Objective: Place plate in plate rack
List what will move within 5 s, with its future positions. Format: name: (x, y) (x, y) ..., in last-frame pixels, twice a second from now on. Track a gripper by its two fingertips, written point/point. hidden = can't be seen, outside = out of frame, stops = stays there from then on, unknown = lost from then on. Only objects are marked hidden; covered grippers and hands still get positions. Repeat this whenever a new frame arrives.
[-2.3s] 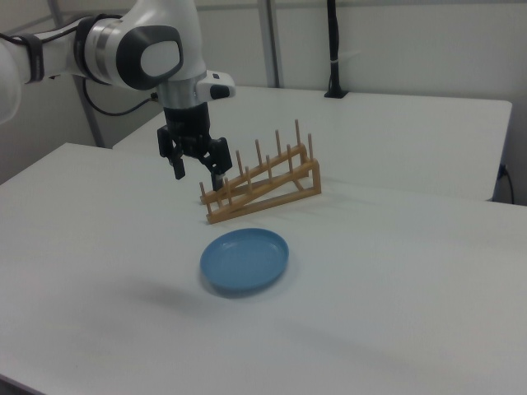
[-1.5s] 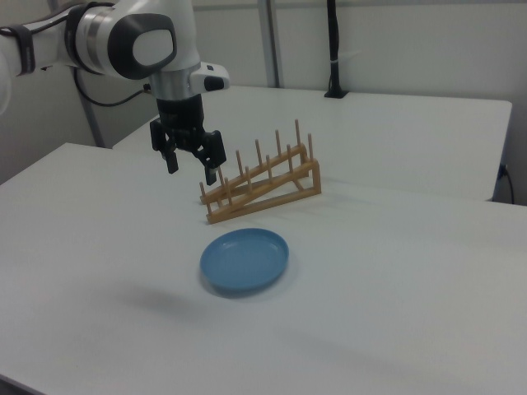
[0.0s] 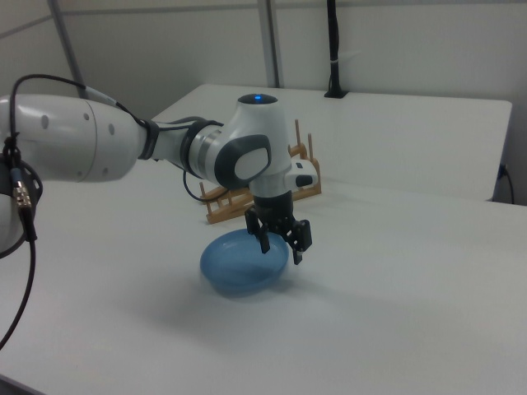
blue plate: (245, 260) (247, 258) (249, 255) (259, 237) (276, 207) (292, 177) (289, 136) (279, 92) (266, 96) (258, 104) (259, 115)
gripper: (299, 263)/(269, 253) (295, 271)/(275, 265) (289, 271)/(281, 268) (288, 266)/(285, 266) (301, 240)/(300, 240) (323, 186)/(322, 186) (325, 128)/(323, 128) (307, 88)/(305, 88) (290, 81)/(289, 81) (281, 95)/(280, 96) (281, 99)/(280, 100)

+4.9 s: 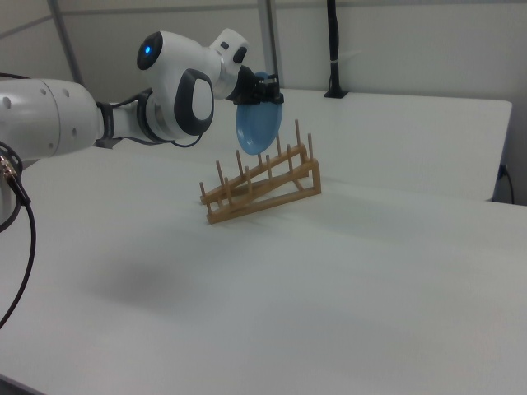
blue plate: (259, 114) (257, 124) (257, 130) (257, 131) (261, 127) (265, 119) (270, 111) (277, 111) (278, 116) (275, 125) (274, 137)
gripper: (282, 99)/(280, 100) (277, 105)/(276, 106) (274, 105)/(273, 106) (273, 105)/(272, 106) (274, 104)/(273, 105) (278, 91)/(277, 92) (284, 83)/(283, 84) (287, 77)/(286, 78) (292, 90)/(291, 91) (284, 95)/(283, 96) (280, 98)/(277, 102)

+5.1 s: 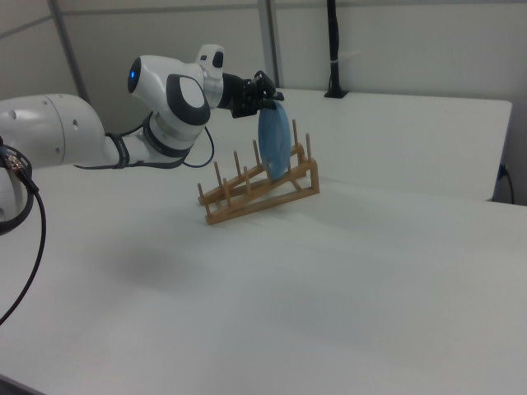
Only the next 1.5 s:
gripper: (282, 97)/(275, 105) (262, 105)/(248, 115) (236, 124)/(219, 123) (210, 167)/(188, 156)

